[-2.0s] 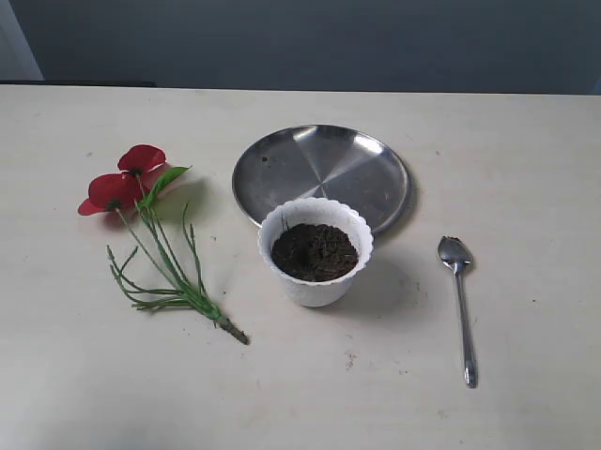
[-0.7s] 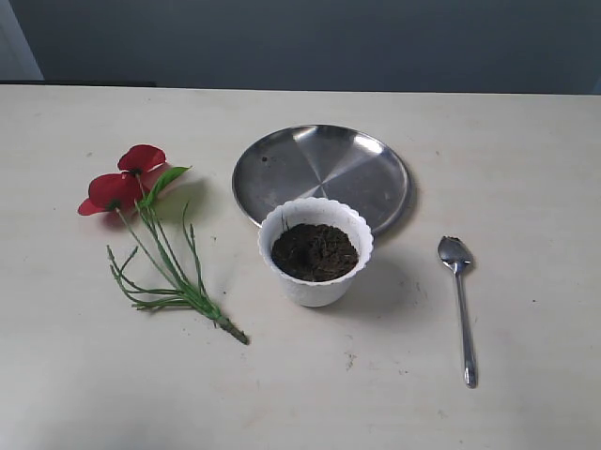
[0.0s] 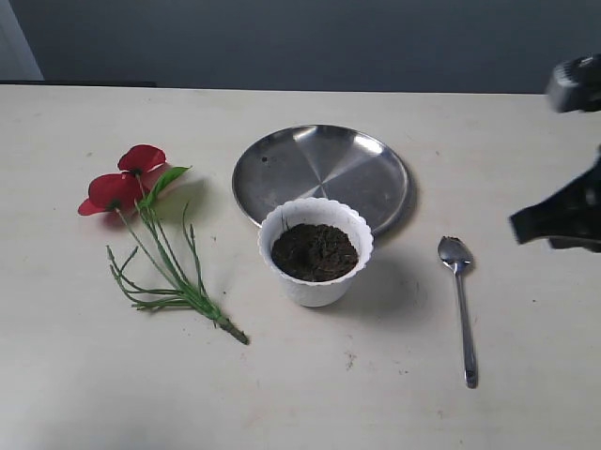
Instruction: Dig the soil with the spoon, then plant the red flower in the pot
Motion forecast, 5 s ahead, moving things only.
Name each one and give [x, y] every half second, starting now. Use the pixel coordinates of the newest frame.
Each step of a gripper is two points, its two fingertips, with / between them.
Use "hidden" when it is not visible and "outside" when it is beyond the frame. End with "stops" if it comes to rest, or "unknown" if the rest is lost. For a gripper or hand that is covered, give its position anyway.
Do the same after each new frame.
metal spoon: [462, 306] [462, 306] [462, 307] [465, 313] [467, 319] [509, 271] [470, 155] [396, 180] [391, 200] [411, 206] [393, 218]
robot's right gripper: [558, 233]/[561, 232] [447, 312]/[488, 307] [444, 287]/[474, 285] [449, 289]/[479, 287] [455, 304]/[458, 303] [507, 262]/[510, 261] [481, 140]/[481, 136] [391, 189]/[389, 186] [396, 194]/[394, 191] [408, 215]/[406, 211] [406, 207]/[404, 203]

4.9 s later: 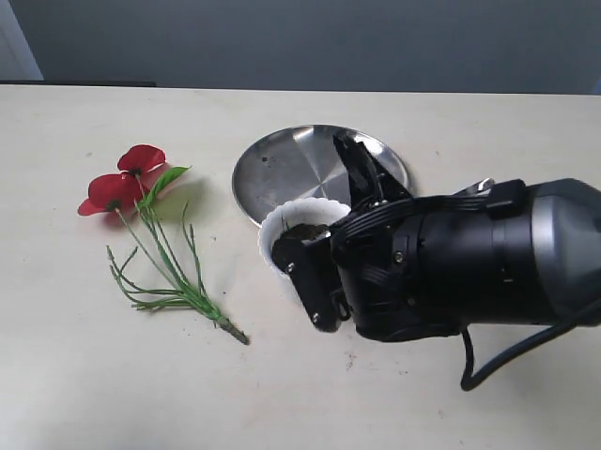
metal spoon: [394, 217] [389, 223] [368, 178] [356, 136] [337, 156] [317, 178] [316, 176] [316, 176] [316, 176] [316, 176] hidden
robot's right gripper: [398, 220]/[397, 217] [395, 244]/[394, 241] [378, 185]/[378, 181] [363, 108]/[365, 106] [335, 168]/[336, 167] [321, 172]/[339, 154] [210, 118]/[238, 103] [121, 233]/[155, 205] [146, 256]/[177, 229] [143, 262]/[174, 236] [156, 262]/[159, 260]

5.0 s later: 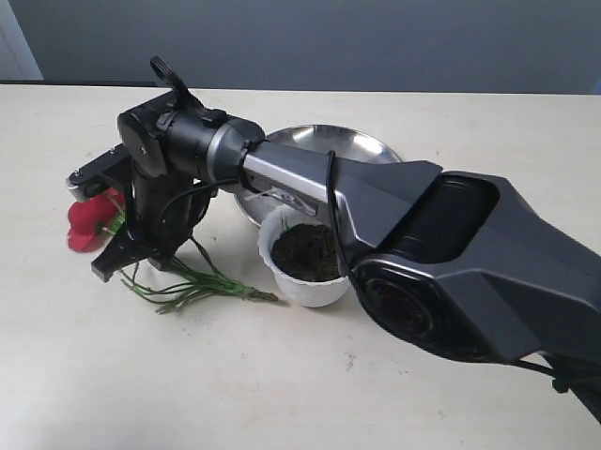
red flower with green stems: [156, 246] [73, 129] [59, 24] hidden [423, 47] [387, 65] [342, 88] [314, 104] [311, 110] [309, 116] [300, 119]
robot's right gripper: [156, 262]/[159, 260] [42, 154]/[47, 152] outside outside outside outside [344, 59]/[345, 58] [303, 140]/[305, 140] [297, 155]/[298, 155] [301, 158]/[302, 157] [294, 164]/[295, 163]

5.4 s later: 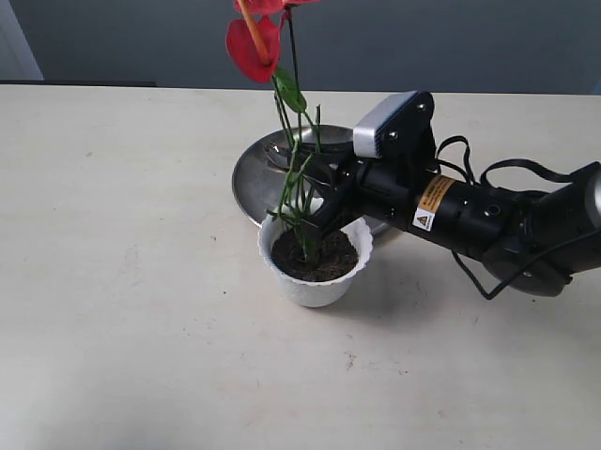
red flower with green stems: [288, 120] [286, 122] [290, 120] [285, 123] [276, 130] [292, 131] [308, 132] [318, 133] [320, 133] [341, 135] [359, 137]
robot's right gripper: [298, 165]/[299, 164] [294, 172]/[295, 171] [300, 165]/[301, 164] [296, 210]/[303, 203] [295, 223]/[313, 204] [293, 235]/[322, 202] [303, 241]/[333, 205] [303, 246]/[337, 206] [304, 245]/[338, 206] [304, 251]/[341, 208] [312, 250]/[351, 205]

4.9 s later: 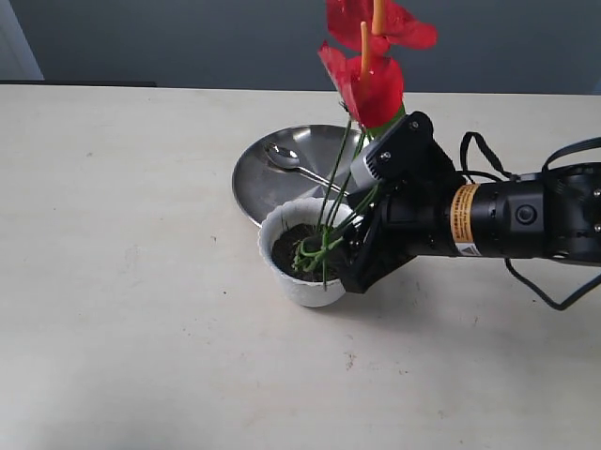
red flower with green stems: [358, 136] [366, 139] [370, 142] [372, 140] [370, 140] [355, 146] [352, 147] [384, 143] [378, 144] stops
robot's right gripper: [312, 248]/[350, 204] [313, 252]/[351, 207] [314, 255]/[351, 212] [314, 250]/[343, 216] [315, 247]/[333, 227] [308, 256]/[326, 238] [301, 278]/[332, 242] [307, 288]/[341, 245] [319, 291]/[353, 246] [327, 288]/[363, 244] [329, 267]/[369, 225]

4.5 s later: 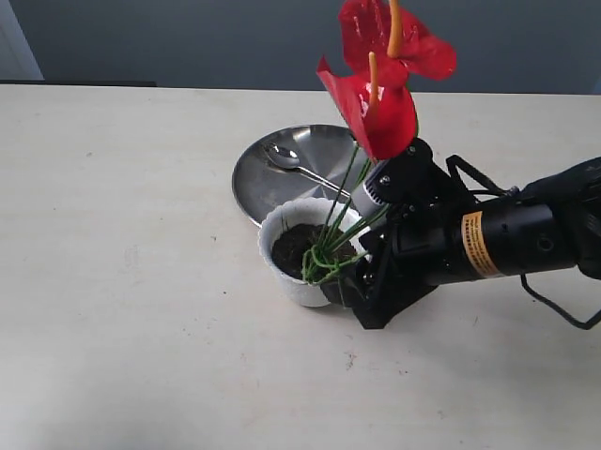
robot's right gripper: [326, 288]/[362, 243] [329, 267]/[369, 225] [356, 264]/[402, 221] [353, 317]/[374, 291] [352, 364]/[352, 364] [558, 69]/[558, 69] outside outside outside outside outside

